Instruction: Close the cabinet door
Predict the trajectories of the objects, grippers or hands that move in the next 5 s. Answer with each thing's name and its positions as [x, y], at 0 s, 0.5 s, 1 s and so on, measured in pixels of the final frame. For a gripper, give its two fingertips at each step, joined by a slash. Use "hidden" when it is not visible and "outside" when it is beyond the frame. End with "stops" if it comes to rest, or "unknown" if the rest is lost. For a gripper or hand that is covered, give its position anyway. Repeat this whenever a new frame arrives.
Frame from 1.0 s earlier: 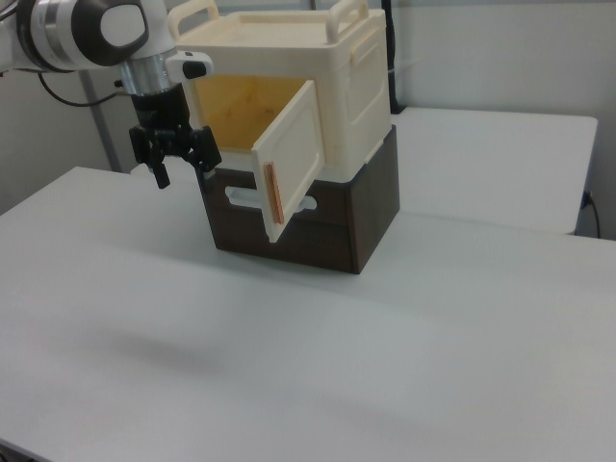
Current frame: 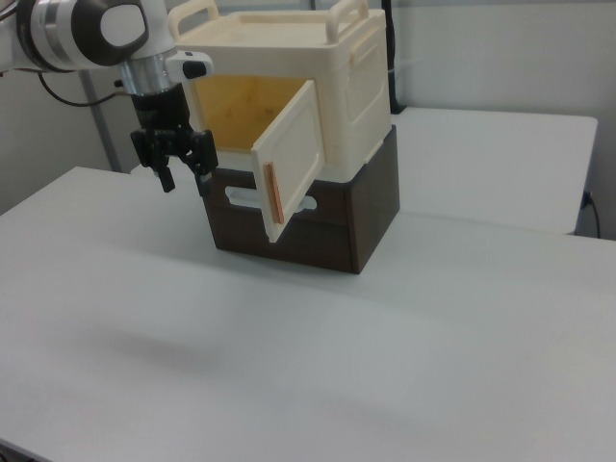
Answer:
cream cabinet door with orange handle: [290, 158] [290, 158] [290, 158] [290, 158] [290, 158] [275, 153] [257, 147] [252, 138] [256, 127] [259, 116] [259, 116]
gripper: [208, 193]/[173, 190] [192, 196]/[191, 196] [195, 170]/[195, 170] [220, 119]/[220, 119] [277, 103]/[276, 103] [308, 120]/[308, 120] [267, 133]/[267, 133] [222, 118]/[221, 118] [227, 121]/[226, 120] [230, 110]/[230, 110] [238, 92]/[238, 92]

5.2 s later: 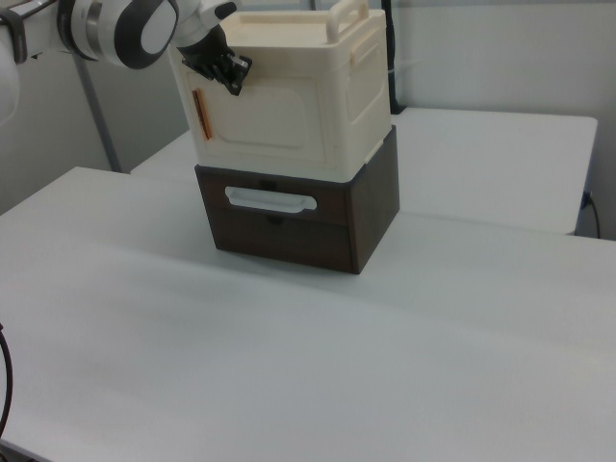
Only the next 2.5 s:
gripper: [239, 91]/[238, 91] [242, 107]/[241, 107] [227, 163]/[227, 163] [199, 186]/[197, 186] [197, 197]/[193, 197] [212, 196]/[178, 192]

